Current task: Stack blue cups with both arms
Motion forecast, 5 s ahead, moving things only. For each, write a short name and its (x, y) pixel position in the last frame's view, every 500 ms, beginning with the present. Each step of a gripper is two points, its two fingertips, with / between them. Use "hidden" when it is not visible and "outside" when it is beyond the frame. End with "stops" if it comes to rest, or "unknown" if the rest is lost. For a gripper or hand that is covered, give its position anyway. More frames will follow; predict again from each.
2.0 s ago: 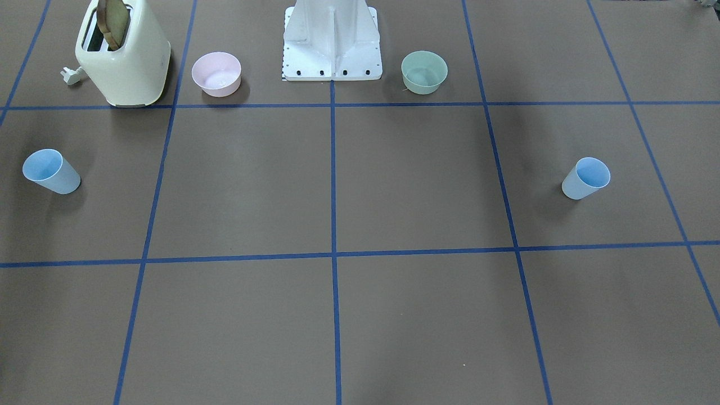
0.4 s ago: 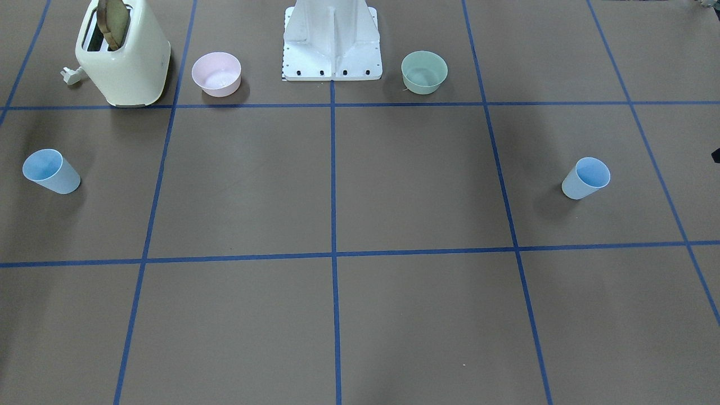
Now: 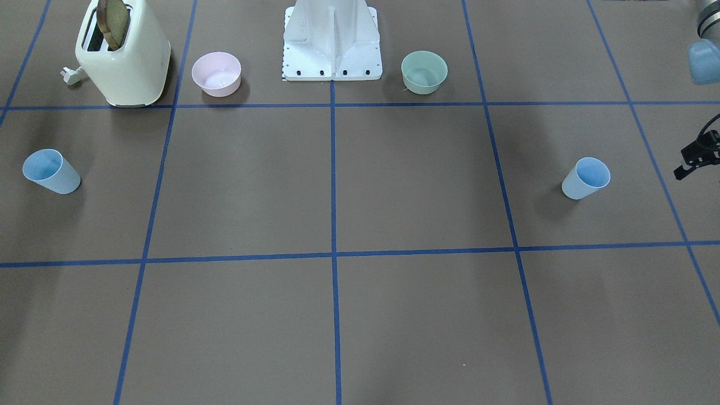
light blue cup: (586, 178) (586, 178) (586, 178) (586, 178) (586, 178) (586, 178) (586, 178) (586, 178) (586, 178) (574, 173) (559, 167)
robot's left gripper: outside/(679, 177) (703, 192)/(662, 182) (681, 197)/(642, 187) (662, 200)/(626, 190) (644, 197)/(610, 187) (634, 191)/(600, 181) (628, 188)/(596, 179) (622, 188)/(593, 180) (614, 189)/(590, 181) (609, 188)/(591, 183) (596, 184)/(595, 183)
robot's right gripper: outside (8, 171)/outside (16, 164)/outside stops

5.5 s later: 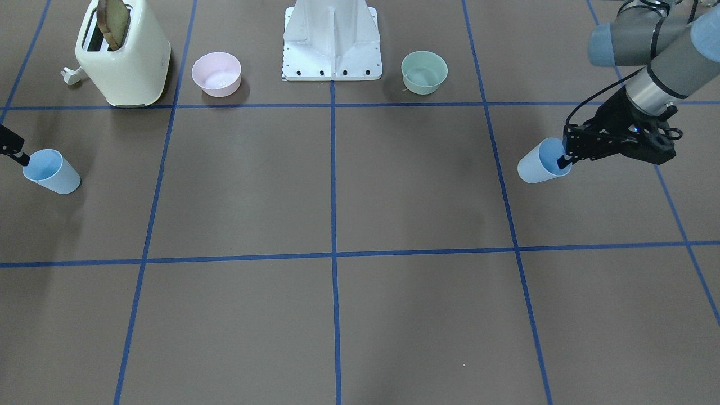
light blue cup: (544, 161) (485, 157) (425, 154) (365, 150) (355, 151) (351, 152) (348, 154) (343, 157) (339, 158) stops
light blue cup: (51, 171) (51, 171) (51, 171) (51, 171) (51, 171) (52, 172) (58, 179) (68, 186) (77, 190) (85, 191) (92, 192)
robot's left gripper: (561, 167)/(560, 167) (469, 166)/(468, 166) (406, 155)/(405, 155) (377, 151)/(376, 151) (368, 152)/(367, 152) (368, 153)/(366, 153) (365, 154)/(364, 154) (357, 158)/(356, 158) (354, 158)/(352, 158) stops
robot's right gripper: (26, 162)/outside (30, 164)/outside (35, 170)/outside (40, 171)/outside (44, 171)/(2, 176) (44, 174)/(13, 178) (38, 180)/(37, 180) (52, 191)/(51, 191) (67, 197)/(66, 197) stops

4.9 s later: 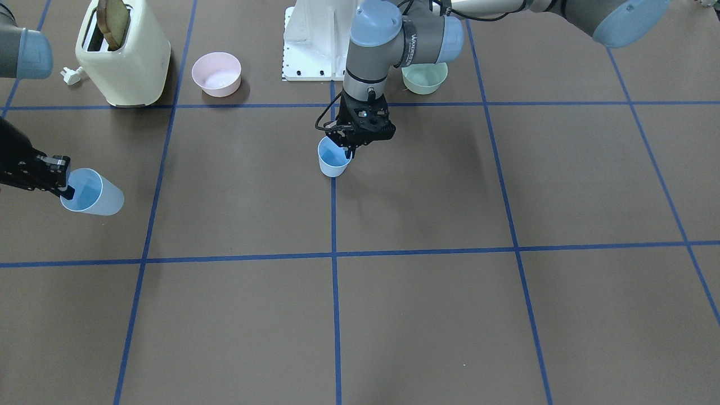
light blue cup: (92, 192) (96, 192) (122, 187) (156, 182) (222, 174) (250, 167) (278, 160) (301, 150) (311, 142) (316, 137) (320, 133)
robot's left gripper: (351, 156)/(349, 156) (358, 154)/(341, 155) (373, 138)/(335, 137) (435, 139)/(392, 133) (542, 158)/(495, 148) (624, 159)/(577, 147) (675, 160)/(629, 147) outside/(683, 148) outside/(701, 144) stops
robot's right gripper: (72, 195)/(71, 195) (72, 195)/(70, 195) (77, 189)/(75, 189) (138, 183)/(136, 183) (204, 173)/(203, 173) (245, 163)/(244, 163) (270, 156)/(269, 156) (286, 147)/(284, 147) (296, 139)/(295, 139) (299, 132)/(298, 132) (304, 122)/(303, 122)

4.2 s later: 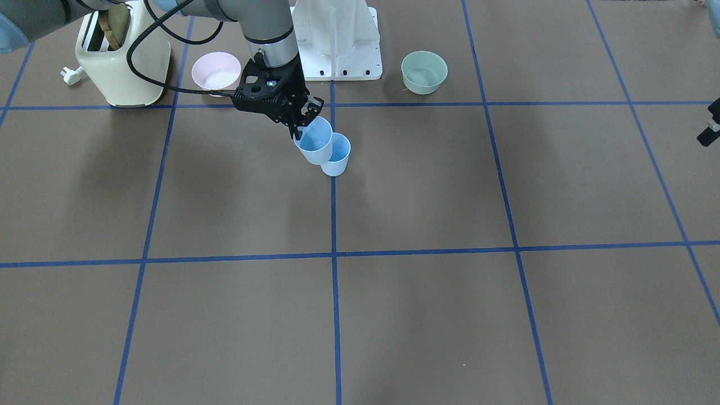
light blue cup: (314, 139) (318, 135) (323, 131) (327, 126) (326, 132) (326, 134) (328, 134) (330, 134) (331, 134) (332, 134) (332, 141)
robot's right gripper: (297, 136)/(296, 136) (300, 127)/(299, 127) (308, 121)/(307, 120) (309, 125)/(308, 125) (307, 130)/(306, 130) (310, 129)/(309, 129) (311, 130)/(310, 130) stops

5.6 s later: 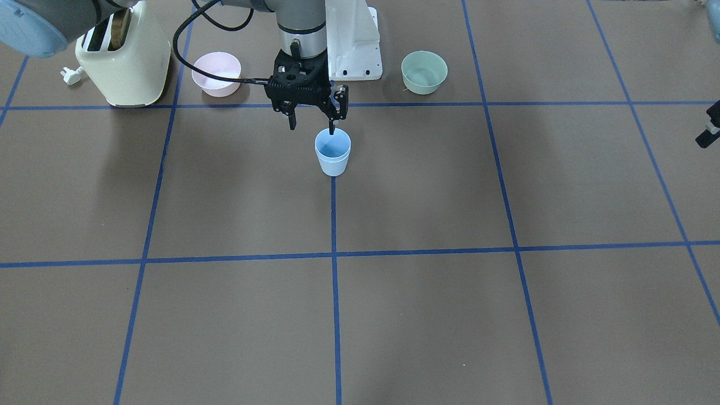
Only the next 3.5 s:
robot's left gripper: outside/(701, 146) outside/(701, 146) outside/(701, 146) outside/(704, 147) outside outside stops
robot's right gripper: (328, 133)/(295, 129) (305, 143)/(260, 140) (241, 162)/(191, 161) (112, 186)/(50, 190) outside outside outside outside

